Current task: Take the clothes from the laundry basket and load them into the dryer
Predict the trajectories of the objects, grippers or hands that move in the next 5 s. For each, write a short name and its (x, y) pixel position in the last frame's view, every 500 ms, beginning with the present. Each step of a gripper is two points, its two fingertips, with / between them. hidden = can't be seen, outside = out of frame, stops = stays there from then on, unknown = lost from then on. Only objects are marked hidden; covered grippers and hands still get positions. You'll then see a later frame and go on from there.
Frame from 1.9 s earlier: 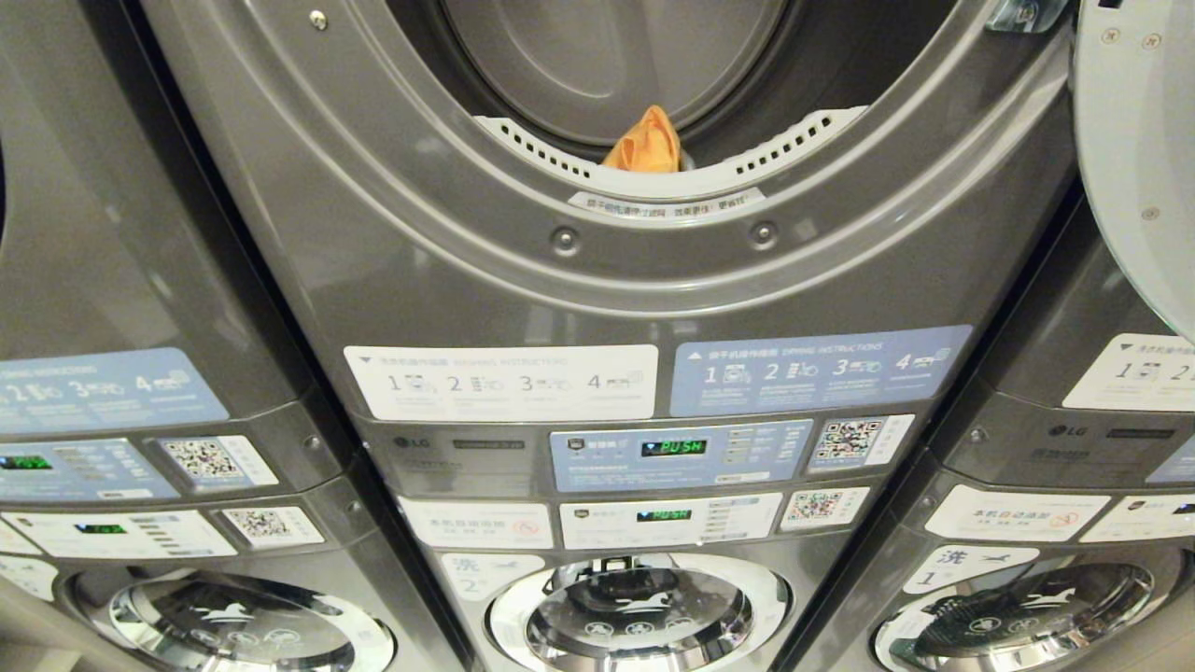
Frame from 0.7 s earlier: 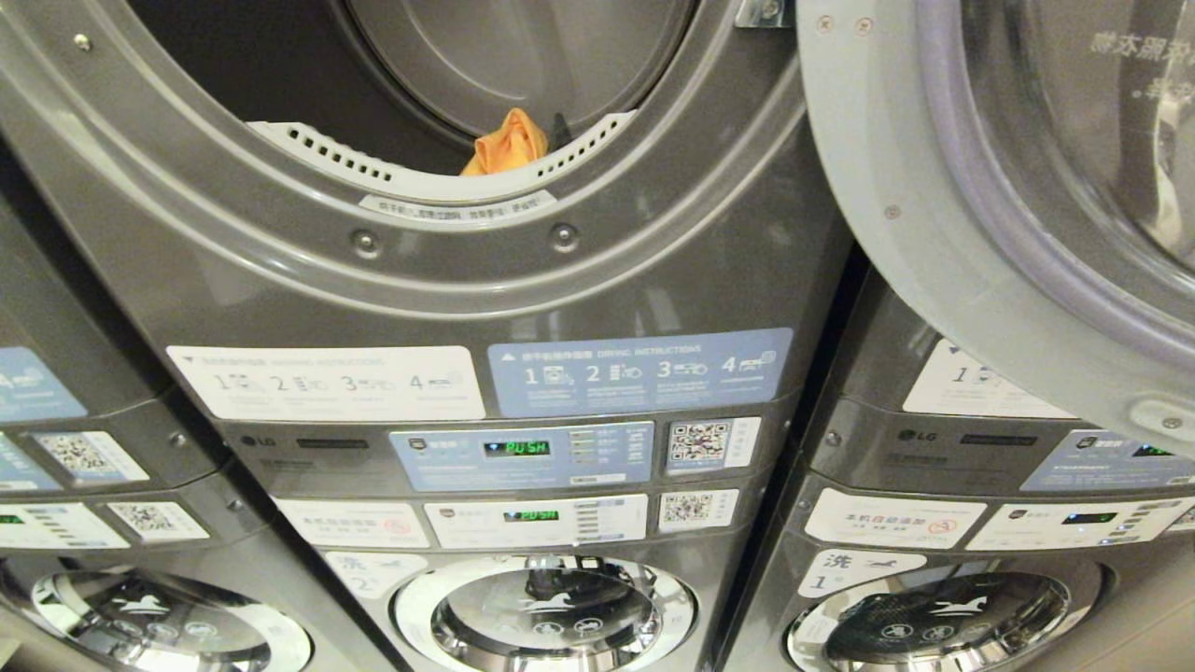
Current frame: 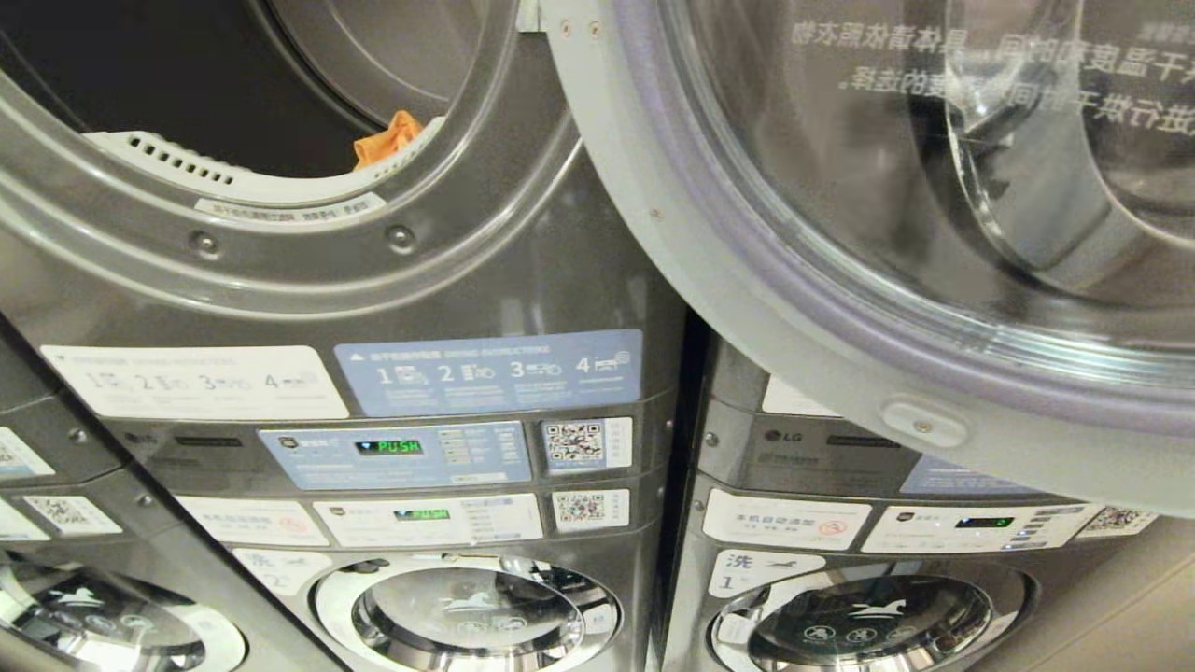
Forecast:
round glass dryer door: (943, 159) (896, 147) (887, 112) (882, 87) (878, 65) (878, 65) (878, 65) (870, 70) (859, 77) (850, 84) (849, 86)

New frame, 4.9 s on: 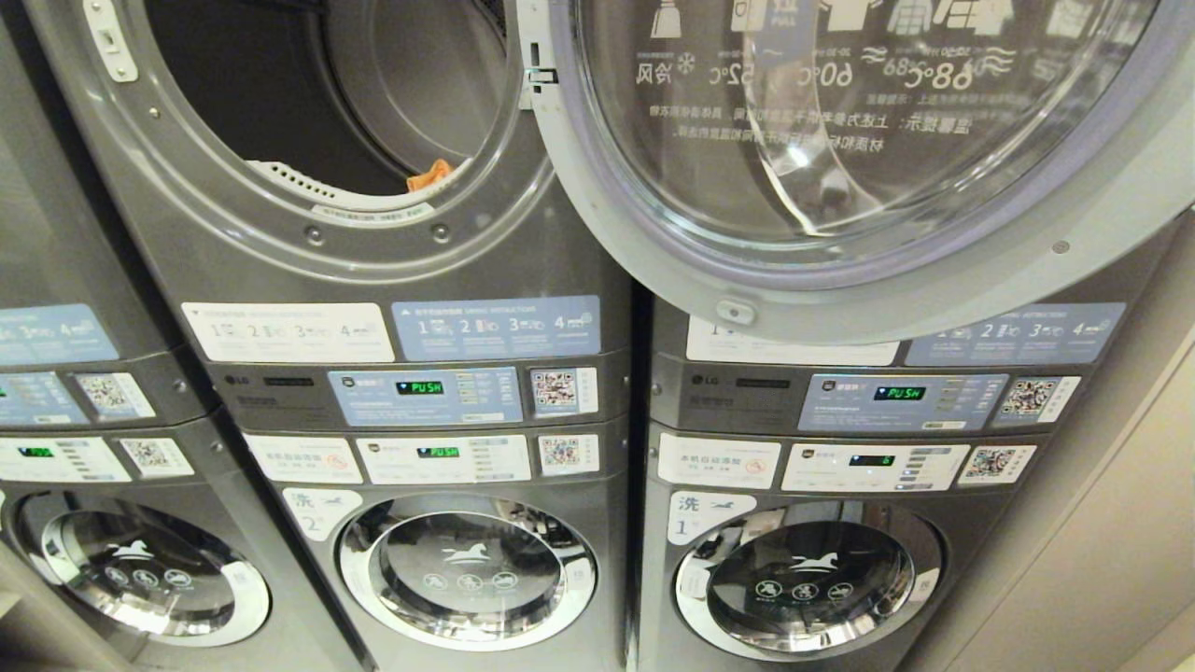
round glass dryer door: (850, 84) (848, 90) (846, 93) (846, 93) (840, 98) (831, 105) (822, 112) (714, 128) (526, 137) (246, 124) (235, 106)
right gripper: outside outside outside outside outside outside outside outside (640, 137)/(634, 165) (295, 196)/(291, 215) (628, 272)/(625, 284)

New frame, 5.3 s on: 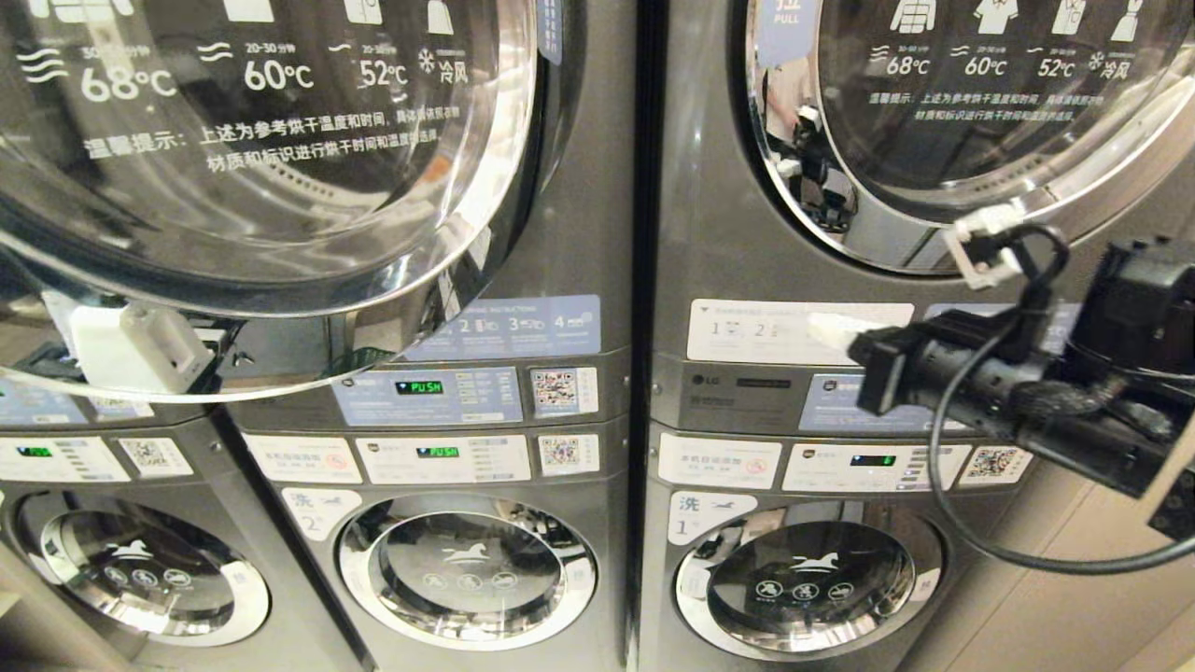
round glass dryer door: (239, 103) (239, 103) (240, 103) (241, 103) (241, 103) (241, 103) (241, 103) (241, 103) (242, 98) (245, 88) (256, 78)
right gripper: (810, 319)/(809, 330) (1040, 486)/(1036, 497) outside outside outside outside outside outside outside outside outside

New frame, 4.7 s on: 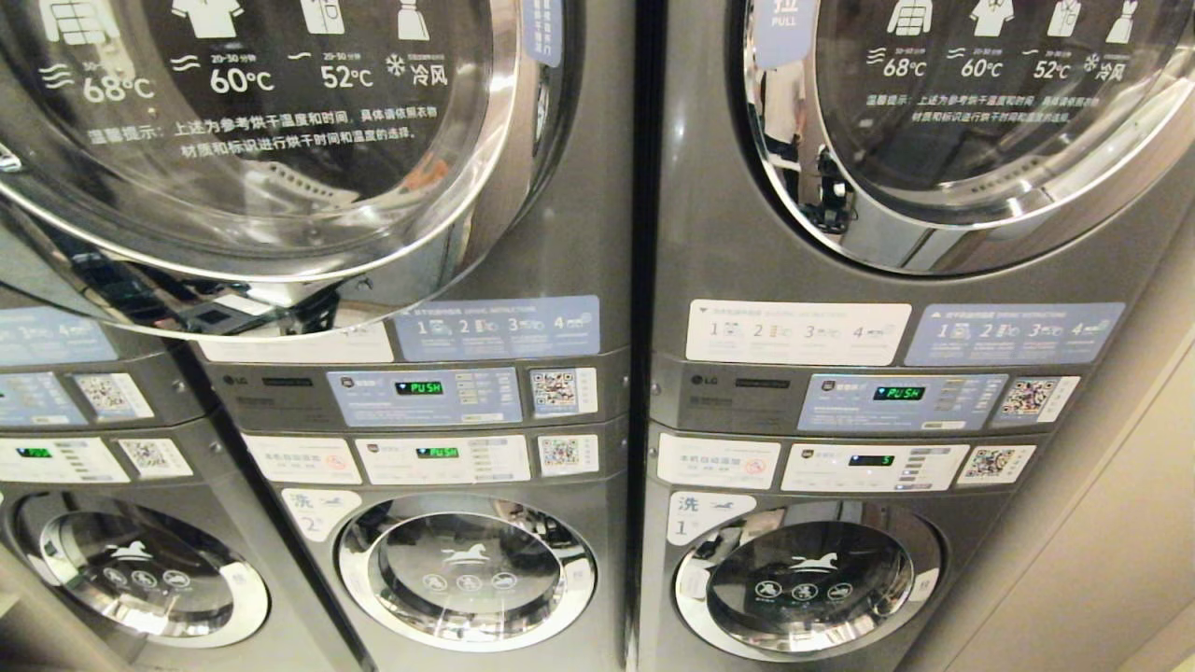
round glass dryer door: (248, 82) (262, 74) (276, 67) (296, 61) (305, 58) (309, 57) (313, 56) (318, 56) (322, 56) stops
left gripper: outside outside outside (59, 51)/(66, 63) (99, 97)/(105, 108) (118, 116)/(124, 127) (134, 132)/(140, 143) (152, 139)/(158, 150) (166, 147)/(172, 158) (180, 157)/(186, 168) (190, 162)/(196, 173)

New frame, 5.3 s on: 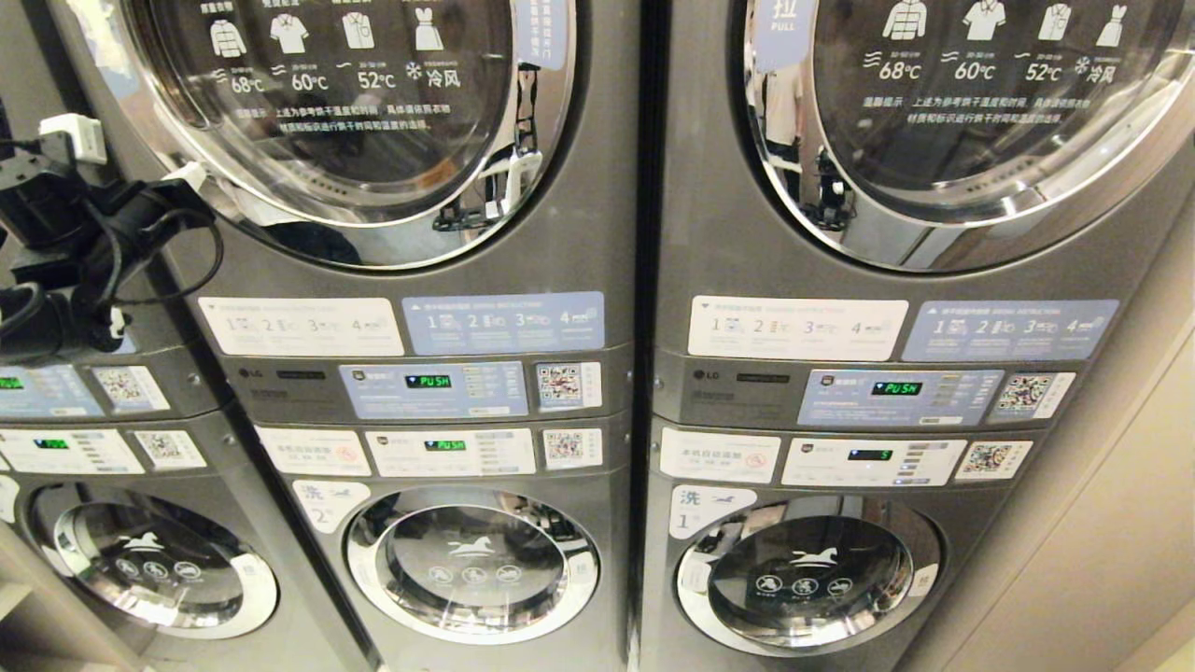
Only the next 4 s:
left gripper: (196, 164)/(202, 175) outside outside (35, 358)/(46, 370) outside outside outside outside outside

